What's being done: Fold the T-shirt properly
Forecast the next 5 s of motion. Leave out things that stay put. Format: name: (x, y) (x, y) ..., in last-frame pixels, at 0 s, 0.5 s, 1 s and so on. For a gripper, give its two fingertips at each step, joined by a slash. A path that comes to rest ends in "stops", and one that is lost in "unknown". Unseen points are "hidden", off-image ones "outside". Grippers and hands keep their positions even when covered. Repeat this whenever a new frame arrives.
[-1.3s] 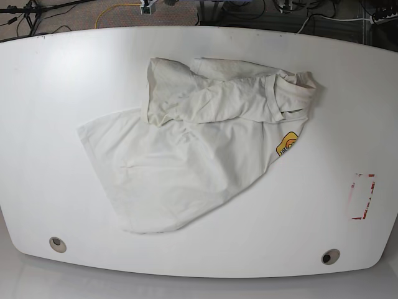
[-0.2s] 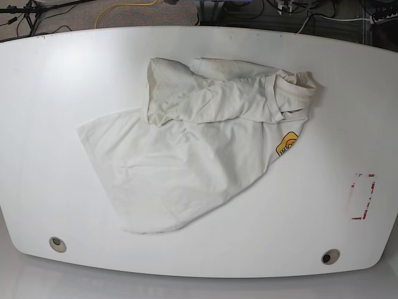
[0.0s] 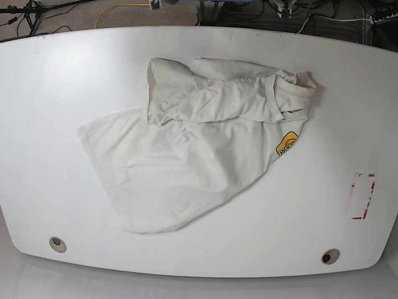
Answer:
robot's right gripper: outside outside (163, 0)/(159, 1) outside (156, 3)/(152, 3) (157, 7)/(153, 7) (158, 9)/(155, 9) stops

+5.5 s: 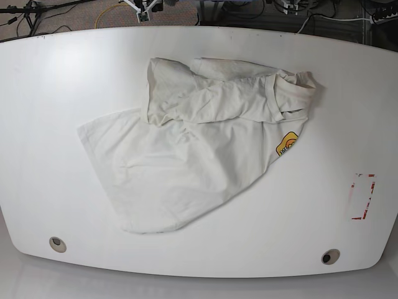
robot's left gripper: (290, 9)/(272, 7) (290, 9)/(272, 7) (290, 9)/(272, 8) (290, 7)/(272, 5) (290, 5)/(272, 3) (289, 8)/(270, 6) (289, 8)/(270, 5) (289, 3)/(269, 0) outside outside (309, 4)/(285, 0)
robot's right gripper: (158, 10)/(154, 11) (158, 10)/(154, 11) (158, 10)/(154, 11) (157, 8)/(153, 9) (158, 10)/(154, 11) (157, 4)/(153, 5) (155, 7)/(151, 8) (153, 3)/(148, 4) outside/(149, 0) outside outside

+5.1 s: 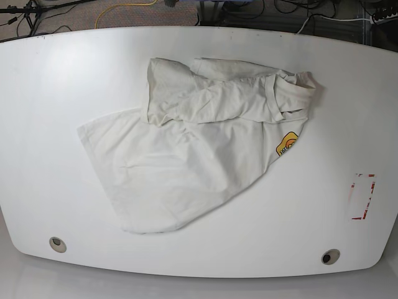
robot's left gripper: (309, 6)/(285, 2) (309, 6)/(285, 2) (306, 2)/outside (304, 4)/(284, 2) (303, 9)/(283, 7) (298, 10)/(279, 8) (297, 9)/(278, 7) (293, 6)/(275, 5) (289, 6)/(271, 5) stops
robot's right gripper: outside outside outside outside (154, 0)/(150, 0) (154, 1)/(150, 1) outside (159, 3)/(156, 4) (167, 2)/(164, 3) (163, 2)/(160, 2) (163, 5)/(159, 5)

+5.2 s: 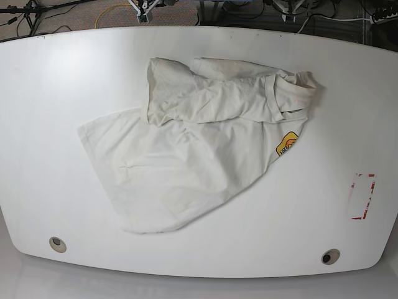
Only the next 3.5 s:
robot's left gripper: (289, 9)/(271, 7) (289, 9)/(271, 8) (289, 11)/(269, 9) (300, 13)/(279, 10) stops
robot's right gripper: (163, 5)/(159, 5) (159, 7)/(155, 7) (153, 4)/(149, 5) outside outside outside outside/(144, 0) outside

